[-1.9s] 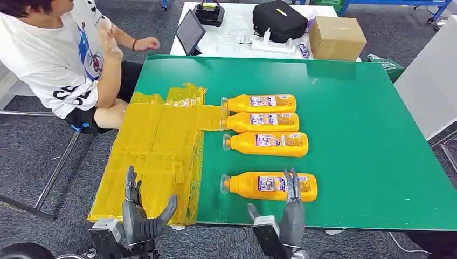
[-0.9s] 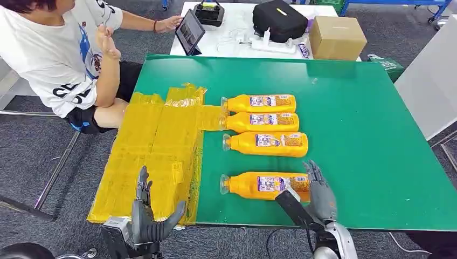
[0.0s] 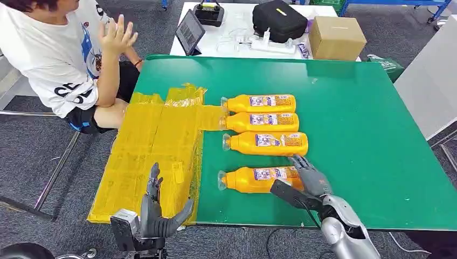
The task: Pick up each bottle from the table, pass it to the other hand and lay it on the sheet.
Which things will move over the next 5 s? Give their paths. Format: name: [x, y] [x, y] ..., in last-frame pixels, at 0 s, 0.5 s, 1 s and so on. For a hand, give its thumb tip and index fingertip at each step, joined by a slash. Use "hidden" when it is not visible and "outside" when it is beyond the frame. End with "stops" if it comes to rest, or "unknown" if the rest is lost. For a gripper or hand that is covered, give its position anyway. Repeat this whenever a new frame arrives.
orange detergent bottle: [267, 179] [268, 177] [267, 174] [259, 162] [263, 146] [297, 123] [265, 136] [208, 165] [200, 175] [191, 186] [182, 190]
orange detergent bottle: [267, 144] [267, 144] [267, 144] [267, 144] [267, 144] [268, 144] [272, 152] [279, 184] stops
left robot hand: [191, 200]/[156, 164] [193, 199]/[160, 163] [195, 199]/[162, 163] [193, 198]/[160, 163] [192, 198]/[158, 164] [192, 199]/[163, 164] [199, 206]/[179, 163] [207, 209]/[187, 169] [206, 207]/[191, 169] [205, 205]/[195, 169] [201, 200]/[193, 167]
right robot hand: [282, 187]/[295, 155] [289, 191]/[297, 160] [292, 194]/[297, 163] [283, 189]/[292, 156] [279, 182]/[297, 149] [293, 170]/[330, 143] [271, 180]/[301, 149] [228, 204]/[244, 166] [219, 212]/[232, 174] [209, 220]/[220, 182] [201, 226]/[212, 183]
human hand on the left: [101, 24]/[121, 16] [90, 30]/[106, 14] [83, 33]/[95, 13] [95, 27]/[103, 16] [112, 28]/[118, 26] [162, 70]/[168, 76] [231, 141]/[236, 156] [223, 161]/[227, 173] [178, 117]/[185, 125] [133, 72]/[143, 76] [112, 59]/[120, 63]

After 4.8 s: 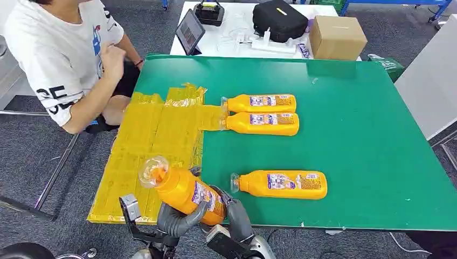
orange detergent bottle: [186, 192] [177, 187] [150, 165] [129, 134] [144, 136] [146, 153] [148, 154] [150, 155] stops
orange detergent bottle: [281, 185] [281, 185] [281, 185] [281, 185] [281, 185] [281, 185] [281, 185] [281, 185] [281, 185] [281, 179] [281, 171]
left robot hand: [205, 204]/[198, 169] [196, 195]/[186, 163] [171, 168]/[146, 147] [141, 137]/[118, 121] [145, 146]/[151, 121] [153, 160]/[156, 140] [164, 167]/[161, 135] [158, 164]/[138, 128] [129, 144]/[75, 115] [133, 145]/[77, 117] [145, 151]/[96, 123]
right robot hand: [204, 225]/[213, 187] [197, 226]/[211, 178] [222, 206]/[236, 155] [281, 177]/[300, 120] [298, 179]/[330, 108] [284, 175]/[311, 107] [277, 177]/[301, 112] [267, 180]/[288, 122] [254, 186]/[271, 141] [264, 186]/[278, 145] [279, 184]/[290, 145]
human hand on the left: [106, 45]/[118, 47] [121, 79]/[124, 86] [124, 109]/[124, 118] [115, 125]/[121, 133] [117, 128]/[122, 135] [120, 129]/[123, 137] [121, 129]/[124, 136] [122, 128]/[125, 135] [123, 127]/[126, 135] [117, 114]/[121, 122] [110, 98]/[115, 105]
human hand on the right: [141, 67]/[142, 73] [135, 79]/[139, 81] [130, 90]/[135, 91] [124, 96]/[131, 98] [120, 96]/[129, 98] [121, 97]/[129, 99] [128, 95]/[133, 98] [140, 77]/[144, 77] [158, 36]/[164, 26] [166, 28]/[172, 18] [171, 28]/[178, 20]

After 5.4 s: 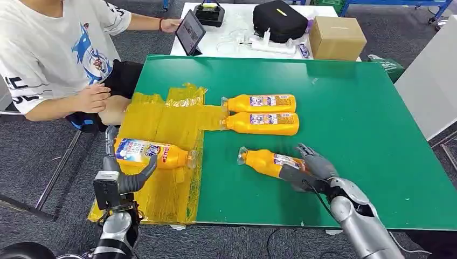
orange detergent bottle: [154, 155] [153, 130] [156, 103] [160, 93] stops
orange detergent bottle: [281, 165] [286, 168] [277, 150] [281, 136] [263, 152] [213, 173] [207, 175] [201, 178] [191, 179] [175, 170] [154, 147]
left robot hand: [155, 157]/[111, 127] [161, 157]/[121, 126] [168, 162]/[131, 132] [180, 170]/[150, 135] [199, 182]/[178, 139] [210, 190]/[190, 147] [210, 190]/[195, 149] [210, 190]/[200, 151] [202, 188]/[197, 151] [186, 171]/[175, 140] [170, 146]/[143, 125]
right robot hand: [291, 183]/[300, 145] [305, 191]/[306, 157] [286, 174]/[301, 143] [275, 159]/[306, 135] [255, 174]/[286, 151] [218, 201]/[232, 166] [212, 203]/[226, 169] [206, 205]/[220, 172] [196, 208]/[214, 166] [200, 197]/[217, 148] [233, 185]/[256, 129]
human hand on the left: [104, 85]/[110, 91] [131, 115]/[127, 125] [131, 86]/[129, 95] [116, 53]/[119, 59] [94, 22]/[104, 25] [99, 25]/[108, 28] [102, 24]/[111, 28] [106, 24]/[115, 27] [109, 25]/[117, 29] [106, 28]/[114, 31] [155, 63]/[161, 67]
human hand on the right: [176, 29]/[183, 21] [148, 62]/[153, 58] [137, 74]/[143, 73] [112, 73]/[116, 80] [76, 72]/[79, 88] [80, 69]/[82, 85] [85, 68]/[87, 82] [90, 66]/[91, 78] [95, 65]/[96, 75] [104, 63]/[102, 70] [123, 64]/[121, 69]

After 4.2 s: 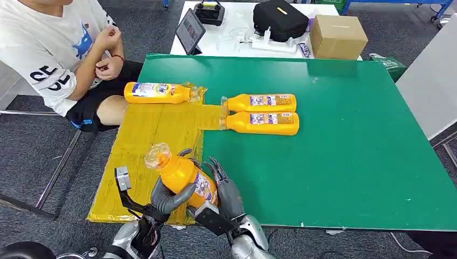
orange detergent bottle: [184, 179] [169, 163] [142, 135] [157, 141] [156, 155] [155, 156] [155, 156] [155, 156] [151, 124] [154, 111] [154, 110]
orange detergent bottle: [261, 123] [261, 123] [261, 123] [281, 165] [291, 183] stops
left robot hand: [193, 186]/[191, 150] [181, 160]/[165, 134] [161, 136]/[127, 119] [168, 148]/[173, 126] [169, 164]/[183, 142] [174, 170]/[178, 140] [179, 174]/[175, 136] [122, 131]/[83, 104] [131, 150]/[72, 123] [148, 171]/[98, 138] [158, 168]/[114, 134]
right robot hand: [190, 210]/[211, 157] [206, 189]/[221, 142] [258, 186]/[288, 119] [278, 183]/[321, 103] [283, 182]/[324, 99] [276, 182]/[307, 100] [271, 180]/[298, 102] [243, 165]/[266, 112] [246, 177]/[270, 140] [296, 197]/[316, 162] [307, 183]/[329, 150]
human hand on the left: [111, 27]/[119, 31] [104, 29]/[111, 31] [207, 96]/[212, 102] [249, 160]/[251, 169] [257, 168]/[256, 182] [164, 14]/[171, 21] [99, 4]/[108, 7] [101, 57]/[108, 64] [129, 108]/[121, 125] [120, 82]/[125, 92] [95, 24]/[103, 28]
human hand on the right: [96, 65]/[98, 74] [108, 62]/[105, 67] [135, 67]/[135, 72] [141, 68]/[142, 74] [141, 68]/[142, 74] outside [97, 69]/[92, 84] [115, 54]/[113, 63] [109, 57]/[109, 65] [102, 62]/[104, 73] [77, 77]/[80, 93]

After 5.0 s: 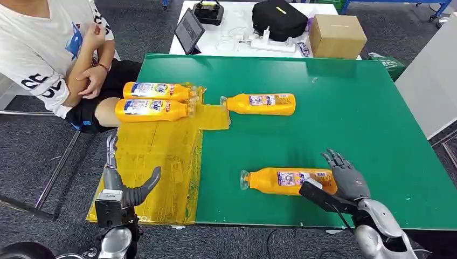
orange detergent bottle: [291, 181] [287, 176] [283, 175] [274, 176] [269, 180] [273, 145] [283, 120] [255, 135] [206, 160] [183, 176] [182, 177]
orange detergent bottle: [261, 104] [261, 104] [261, 104] [261, 104] [261, 104] [261, 104] [261, 104] [261, 104] [269, 114] [282, 152] [281, 185]
left robot hand: [158, 168]/[114, 134] [166, 165]/[126, 130] [173, 164]/[134, 128] [176, 163]/[139, 126] [178, 163]/[141, 126] [175, 164]/[137, 129] [180, 168]/[153, 133] [189, 183]/[176, 142] [195, 193]/[188, 148] [197, 189]/[190, 145] [197, 186]/[193, 148]
right robot hand: [307, 183]/[329, 150] [308, 188]/[322, 150] [306, 192]/[313, 150] [300, 193]/[302, 160] [296, 195]/[297, 165] [293, 172]/[309, 140] [295, 157]/[325, 126] [269, 170]/[295, 138] [228, 192]/[244, 158] [205, 209]/[218, 174] [200, 210]/[220, 176]
human hand on the left: [95, 24]/[103, 28] [99, 28]/[107, 30] [102, 28]/[110, 30] [102, 29]/[109, 31] [102, 30]/[109, 32] [103, 31]/[110, 34] [105, 33]/[112, 36] [153, 54]/[162, 50] [221, 95]/[226, 92] [249, 150]/[244, 159] [248, 174]/[242, 182]
human hand on the right: [77, 77]/[80, 93] [86, 72]/[88, 83] [80, 75]/[83, 90] [79, 75]/[82, 91] [79, 73]/[81, 88] [81, 73]/[83, 87] [82, 74]/[83, 89] [111, 68]/[113, 78] [140, 64]/[143, 68] [141, 67]/[143, 72] [141, 67]/[143, 72]

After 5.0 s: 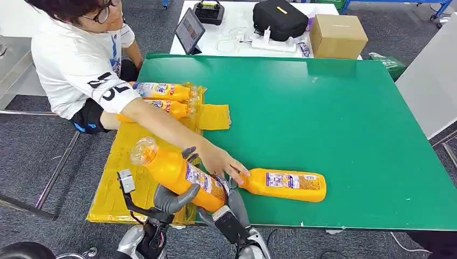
orange detergent bottle: [182, 177] [182, 178] [155, 150] [141, 119] [145, 133] [150, 150] [153, 157] [155, 156] [154, 148] [153, 139] [151, 132]
left robot hand: [197, 186]/[193, 148] [199, 188]/[193, 159] [176, 155]/[141, 140] [139, 131]/[129, 107] [145, 144]/[143, 119] [155, 158]/[157, 136] [164, 168]/[164, 139] [171, 173]/[164, 134] [167, 171]/[146, 134] [163, 168]/[128, 134] [162, 166]/[118, 134]
right robot hand: [200, 210]/[220, 176] [196, 211]/[218, 162] [219, 189]/[234, 139] [266, 182]/[299, 106] [264, 171]/[305, 105] [257, 158]/[305, 106] [250, 153]/[300, 108] [246, 156]/[293, 115] [258, 169]/[293, 130] [269, 182]/[293, 146] [281, 193]/[295, 160]
human hand on the left: [248, 174]/[242, 182] [126, 27]/[134, 36] [89, 49]/[104, 50] [112, 84]/[122, 78] [120, 91]/[128, 91] [125, 96]/[130, 101] [127, 98]/[131, 105] [127, 99]/[131, 107] [125, 104]/[131, 113] [124, 110]/[130, 120] [114, 112]/[120, 124]

